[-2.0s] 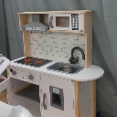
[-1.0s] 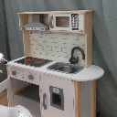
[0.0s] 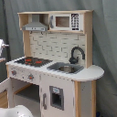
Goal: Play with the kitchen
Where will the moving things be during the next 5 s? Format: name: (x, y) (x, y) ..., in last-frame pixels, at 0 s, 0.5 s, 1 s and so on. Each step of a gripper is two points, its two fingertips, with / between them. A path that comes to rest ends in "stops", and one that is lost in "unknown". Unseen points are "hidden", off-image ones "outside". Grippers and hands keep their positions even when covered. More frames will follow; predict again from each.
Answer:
gripper: (8, 47)/(6, 57) (18, 41)/(16, 51) (26, 38)/(24, 49) (33, 37)/(31, 48) (37, 38)/(34, 49) (42, 39)/(38, 50) (46, 42)/(41, 52) (51, 46)/(44, 54) (55, 50)/(46, 56) (61, 56)/(51, 61) (64, 63)/(54, 66)

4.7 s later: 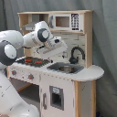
small steel pot: (67, 70) (67, 70) (67, 70) (67, 70) (67, 70) (66, 67) (59, 61) (49, 55) (41, 52) (36, 52) (34, 51)
gripper: (64, 59)/(53, 63) (64, 64)/(54, 67) (65, 68)/(54, 69) (64, 69)/(54, 71) (64, 71)/(53, 73) (58, 69)/(58, 69) (55, 60)/(55, 60) (42, 55)/(42, 55) (33, 54)/(33, 54) (29, 54)/(29, 54) (27, 53)/(27, 53)

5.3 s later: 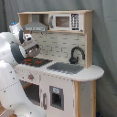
small steel pot: (34, 51) (33, 51) (32, 51) (30, 51) (30, 52) (29, 52) (29, 54) (29, 57) stops
gripper: (26, 53)/(26, 53) (26, 53)/(26, 53) (25, 54)/(25, 54) (24, 53)/(24, 53) (23, 52)/(23, 52) (22, 53)/(22, 53) (22, 59)/(22, 59) (24, 58)/(20, 60) (28, 51)/(20, 56) (25, 45)/(18, 51) (21, 43)/(14, 50)

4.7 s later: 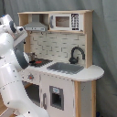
gripper: (24, 44)/(17, 50) (19, 42)/(13, 49) (15, 40)/(11, 48) (12, 38)/(9, 46) (6, 38)/(5, 47) (1, 39)/(2, 48) outside/(0, 46) outside outside outside outside

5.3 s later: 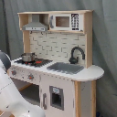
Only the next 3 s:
gripper: outside outside outside/(0, 52) outside/(1, 53) outside/(2, 54) outside/(2, 56) outside/(3, 61)

